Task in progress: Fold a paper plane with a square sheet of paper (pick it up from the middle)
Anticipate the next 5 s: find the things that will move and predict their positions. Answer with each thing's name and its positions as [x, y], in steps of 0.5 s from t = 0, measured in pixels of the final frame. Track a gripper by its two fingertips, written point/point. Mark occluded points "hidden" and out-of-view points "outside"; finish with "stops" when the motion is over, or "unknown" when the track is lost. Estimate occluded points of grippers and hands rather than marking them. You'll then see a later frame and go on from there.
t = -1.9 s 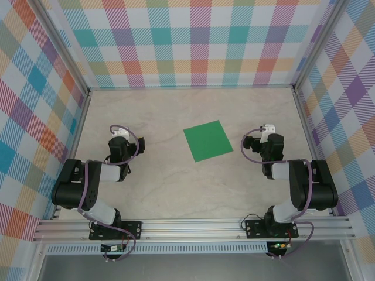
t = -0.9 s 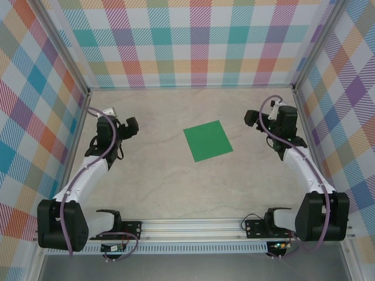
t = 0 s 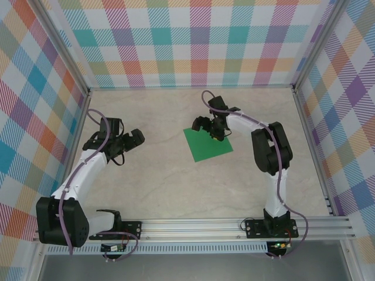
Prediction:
green paper sheet: [208, 141] [212, 153] [217, 165] [220, 174] [222, 180] [222, 181] [222, 181] [222, 181] [219, 180] [199, 165] [193, 160]
robot's left gripper: [121, 148]/[139, 138] [124, 151]/[142, 140] [135, 153]/[151, 142] [138, 155]/[154, 144] [139, 158]/[156, 148] [142, 160]/[158, 150] [144, 160]/[160, 150] [145, 162]/[161, 152] [147, 161]/[164, 151] [153, 163]/[168, 152] [157, 158]/[169, 147]
robot's right gripper: [196, 129]/[212, 136] [200, 146]/[218, 151] [207, 164]/[227, 167] [194, 156]/[212, 159] [189, 165]/[209, 166] [210, 179]/[231, 179] [208, 181]/[229, 182] [209, 182]/[228, 183] [214, 181]/[226, 182] [195, 165]/[199, 167] [189, 158]/[193, 160]

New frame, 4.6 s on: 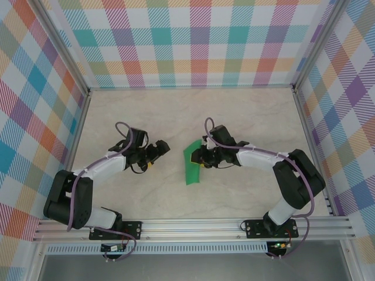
robot's left gripper: [154, 162]/[168, 151] [159, 159]/[170, 148] [176, 164]/[184, 156] [185, 165]/[189, 159] [189, 159]/[189, 159] [187, 159]/[187, 159] [186, 159]/[186, 159] [188, 160]/[188, 160] [184, 160]/[190, 157] [178, 154]/[184, 151] [182, 153]/[186, 151]
robot's right gripper: [191, 161]/[194, 163] [191, 158]/[196, 161] [190, 156]/[196, 161] [189, 153]/[195, 158] [190, 153]/[196, 159] [197, 148]/[208, 157] [197, 154]/[208, 161] [195, 158]/[205, 164] [200, 161]/[208, 165] stops

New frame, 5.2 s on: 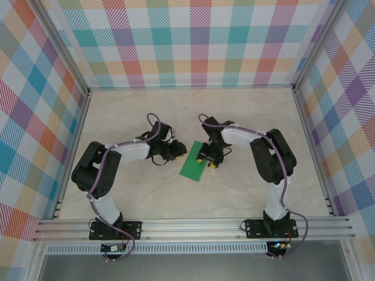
robot's left gripper: [183, 154]/[186, 152] [187, 156]/[189, 155] [188, 158]/[190, 157] [189, 159]/[190, 159] [185, 157]/[185, 157] [188, 157]/[189, 157] [189, 159]/[190, 158] [190, 160]/[191, 160] stops

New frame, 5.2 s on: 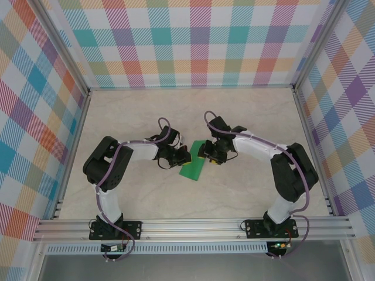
robot's right gripper: [201, 157]/[210, 161] [193, 154]/[196, 155] [195, 159]/[196, 159] [197, 161]/[198, 161] [200, 160]/[202, 160] [204, 155]/[211, 158] [203, 152]/[210, 155] [204, 154]/[211, 156] stops

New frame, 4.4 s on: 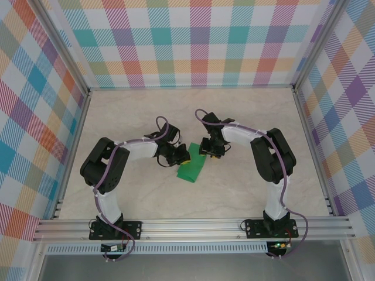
robot's right gripper: [203, 155]/[211, 157] [203, 155]/[211, 157] [203, 155]/[211, 157] [203, 155]/[211, 157] [202, 154]/[211, 156] [196, 150]/[200, 151] [195, 158]/[196, 158] [200, 159]/[200, 159] [208, 149]/[209, 149] [199, 152]/[199, 152] [209, 149]/[210, 149]

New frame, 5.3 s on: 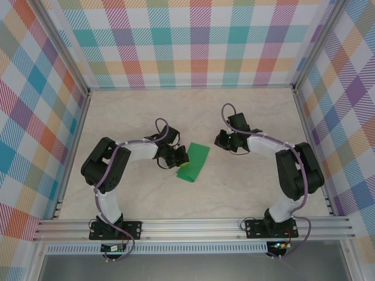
robot's left gripper: [187, 165]/[187, 165] [187, 165]/[187, 165] [187, 165]/[187, 165] [187, 165]/[187, 165] [187, 165]/[187, 165] [187, 165]/[187, 165] [187, 164]/[187, 164] [188, 159]/[188, 159] [186, 160]/[186, 160] [186, 169]/[186, 169] [190, 173]/[190, 173]
robot's right gripper: [216, 143]/[216, 143] [194, 166]/[194, 166] [193, 173]/[193, 173] [197, 175]/[197, 175] [189, 176]/[189, 176] [195, 184]/[196, 184] [196, 169]/[196, 169] [198, 153]/[198, 153] [206, 154]/[206, 154] [207, 169]/[207, 169] [205, 173]/[205, 173]

